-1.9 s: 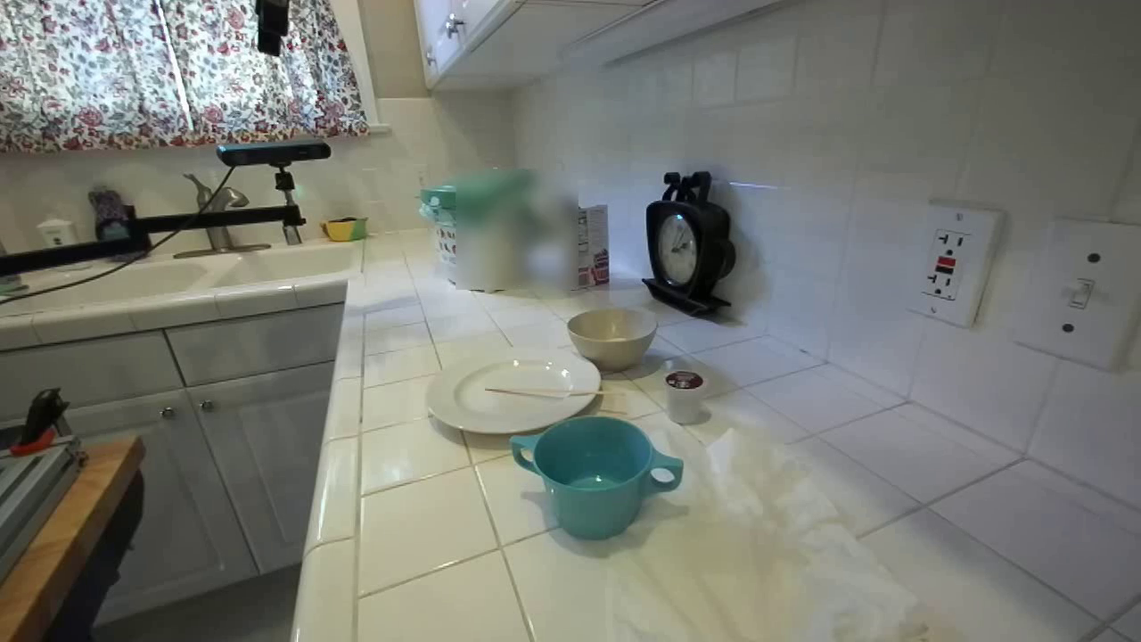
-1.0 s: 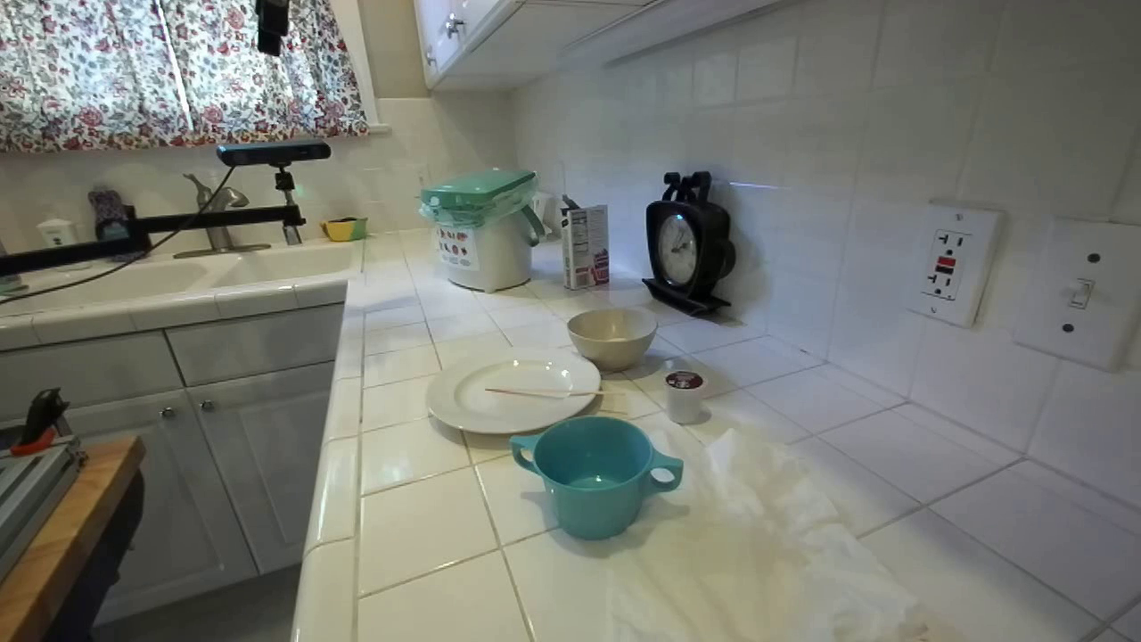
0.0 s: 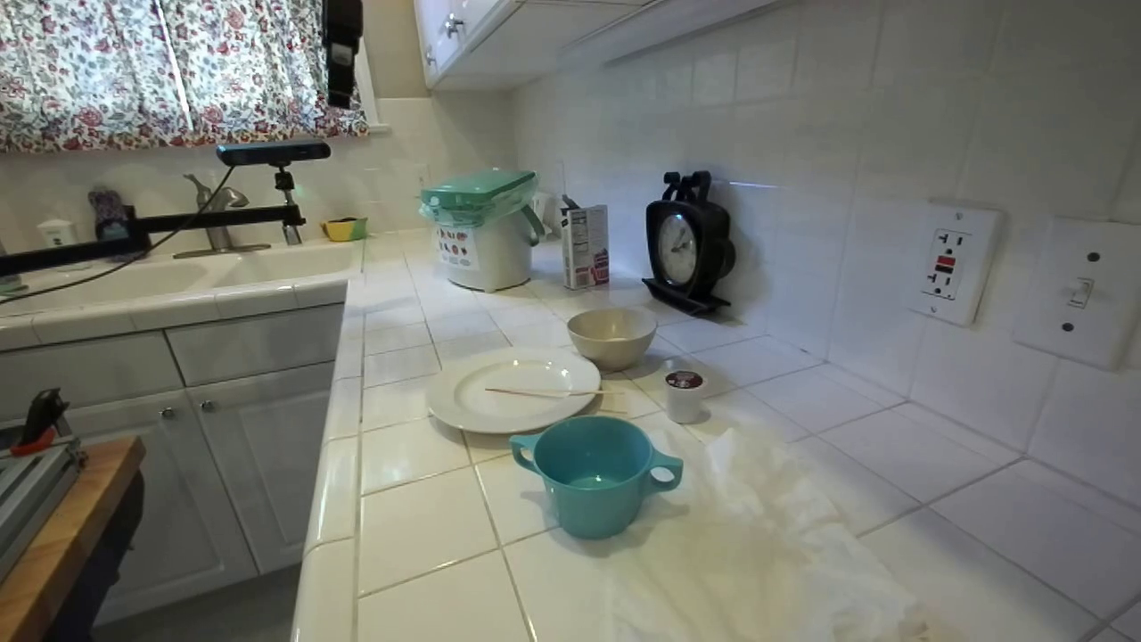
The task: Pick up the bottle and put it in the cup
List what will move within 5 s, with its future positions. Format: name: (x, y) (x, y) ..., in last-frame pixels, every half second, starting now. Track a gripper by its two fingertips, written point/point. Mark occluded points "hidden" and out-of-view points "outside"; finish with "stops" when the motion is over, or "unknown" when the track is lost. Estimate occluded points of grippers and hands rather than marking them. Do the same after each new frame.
gripper: (344, 93)/(342, 108) (403, 172)/(404, 174) (441, 227)/(434, 229) (517, 269)/(506, 261) (526, 277)/(514, 267) (549, 286)/(536, 275) (612, 345)/(594, 323) (653, 370)/(633, 341) (680, 397)/(659, 363) (694, 405)/(671, 370) (701, 403)/(686, 382)

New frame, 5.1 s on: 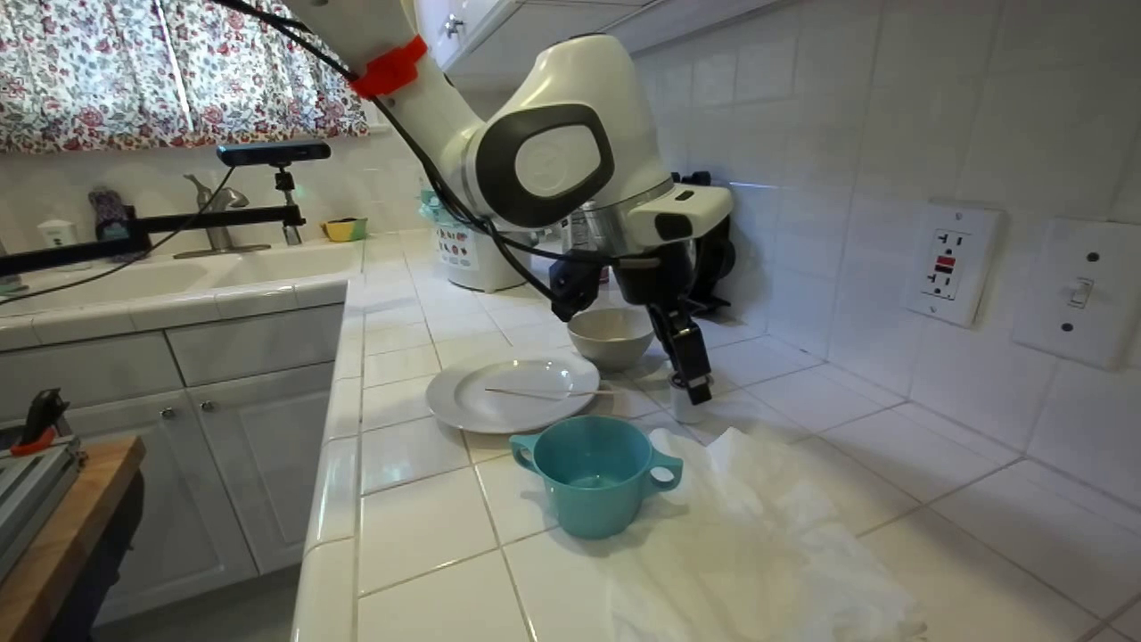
small white coffee pod with dark red lid: (690, 396) (690, 381) (659, 360) (625, 355) (587, 375) (577, 409) (600, 425) (611, 431) (610, 437) stops
gripper: (702, 402)/(688, 382) (704, 387)/(689, 369) (673, 361)/(663, 344) (636, 353)/(633, 337) (584, 365)/(599, 350) (563, 415)/(593, 394) (596, 432)/(622, 405) (611, 440)/(631, 411) (605, 442)/(623, 413) (606, 454)/(626, 424) (597, 450)/(618, 420)

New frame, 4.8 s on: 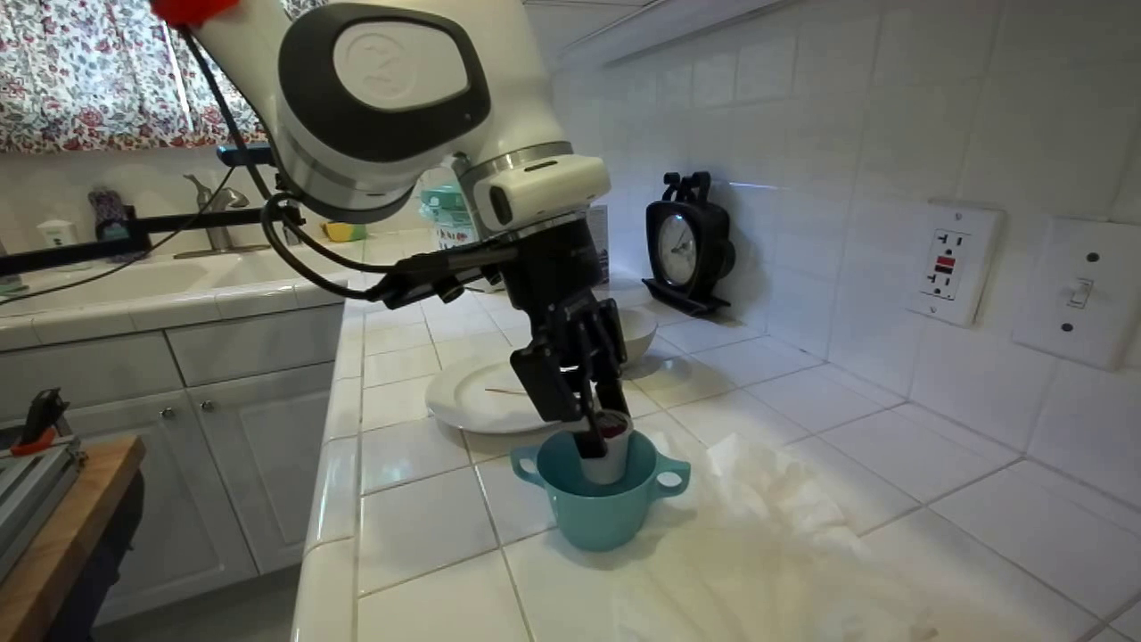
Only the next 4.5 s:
small white coffee pod with dark red lid: (604, 448) (605, 427) (594, 444) (591, 465) (594, 477) (594, 487) stops
gripper: (598, 455)/(618, 425) (601, 432)/(620, 404) (587, 451)/(612, 421) (579, 480)/(607, 448) (586, 484)/(613, 449) (577, 462)/(618, 408) (567, 389)/(605, 350) (527, 298)/(548, 284) (485, 263)/(490, 245) (454, 263)/(457, 243)

